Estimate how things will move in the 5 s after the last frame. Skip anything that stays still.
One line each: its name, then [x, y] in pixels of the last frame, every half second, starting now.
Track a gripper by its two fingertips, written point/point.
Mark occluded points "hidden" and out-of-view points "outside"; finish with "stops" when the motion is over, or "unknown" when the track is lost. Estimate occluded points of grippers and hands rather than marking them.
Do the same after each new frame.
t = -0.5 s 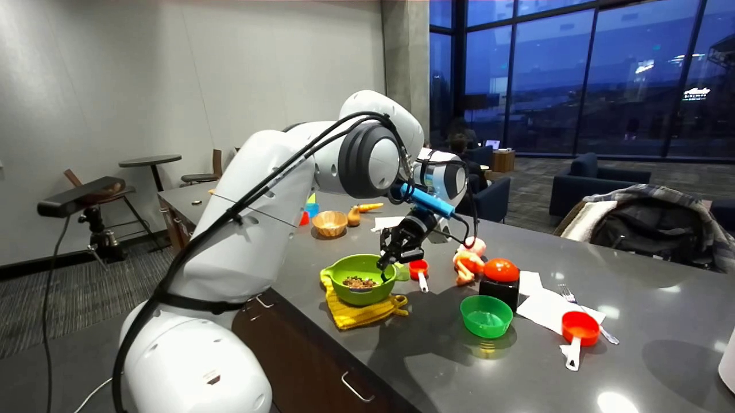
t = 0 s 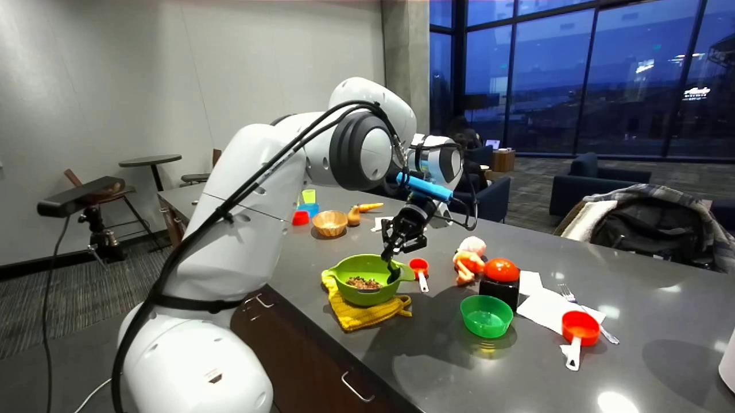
black spoon: [388, 267] [401, 250] [413, 232] [429, 230] [434, 243] [430, 261] [425, 279] [424, 293] [422, 303] [410, 315] [411, 314]
gripper: [385, 259]/[383, 259] [389, 248]/[388, 247] [403, 233]/[402, 233] [416, 236]/[415, 235] [416, 253]/[415, 252] [408, 275]/[407, 274] [404, 291]/[403, 289] [406, 304]/[406, 303] [409, 313]/[405, 305] [418, 319]/[404, 294] [442, 317]/[417, 290]

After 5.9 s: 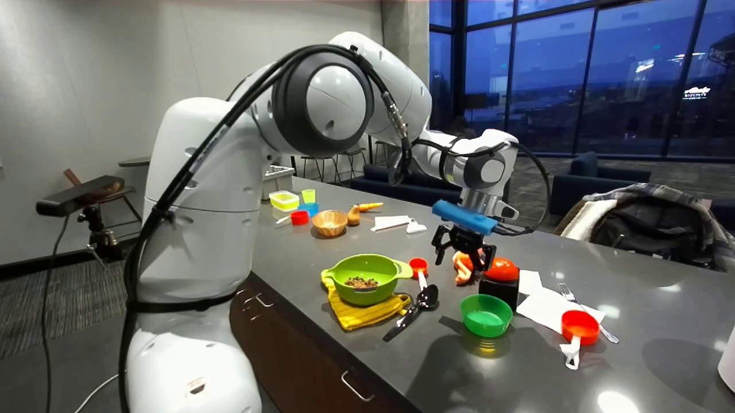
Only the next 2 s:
gripper: [470, 281]/[439, 265] [482, 269]/[451, 256] [485, 260]/[454, 250] [466, 247]/[437, 237] [441, 236]/[413, 229]

